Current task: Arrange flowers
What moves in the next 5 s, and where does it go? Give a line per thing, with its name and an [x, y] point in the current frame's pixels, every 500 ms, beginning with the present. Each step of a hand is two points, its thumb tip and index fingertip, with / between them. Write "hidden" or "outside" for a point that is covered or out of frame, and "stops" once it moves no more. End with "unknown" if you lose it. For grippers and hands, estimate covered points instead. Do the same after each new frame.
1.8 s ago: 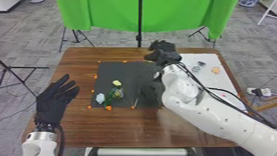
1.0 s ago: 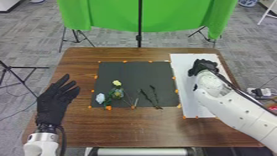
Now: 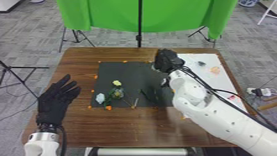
pale blue-green flower head: [156, 67] [130, 89] stops
peach flower head: [216, 70] [216, 70] [216, 70] [216, 70] [216, 70] hidden hidden hidden [167, 65] hidden hidden
left hand: [78, 93]/[80, 88] [79, 92]/[80, 87] [79, 92]/[81, 87] [79, 93]/[82, 88] [80, 94]/[82, 89] [85, 92]/[87, 86] [92, 86]/[95, 80] [97, 82]/[99, 77] [98, 81]/[100, 76] stops
right hand: [155, 68]/[157, 63] [130, 91]/[130, 86] [129, 92]/[129, 86] [138, 81]/[140, 74] [158, 69]/[162, 61] [198, 62]/[203, 57] [209, 68]/[213, 64] [208, 73]/[212, 69] [174, 67]/[175, 63] [148, 84]/[147, 79] [143, 90]/[143, 84]

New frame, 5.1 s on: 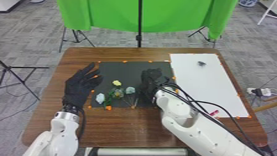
dark blue-grey flower head: [202, 64] [202, 64] [202, 64] [202, 64] hidden hidden [193, 62] hidden hidden [161, 93] [161, 93]
left hand: [100, 82]/[102, 77] [100, 83]/[103, 78] [101, 78]/[104, 73] [103, 76]/[106, 71] [102, 78]/[104, 73] [102, 80]/[104, 75] [101, 82]/[103, 77] stops
right hand: [143, 90]/[143, 84] [145, 90]/[145, 81] [169, 66]/[174, 58] [198, 57]/[203, 51] [198, 67]/[201, 62] [196, 67]/[198, 61] [192, 64]/[193, 58] [170, 86]/[169, 81] [161, 95]/[161, 90] [160, 97]/[162, 88] [171, 83]/[167, 73]

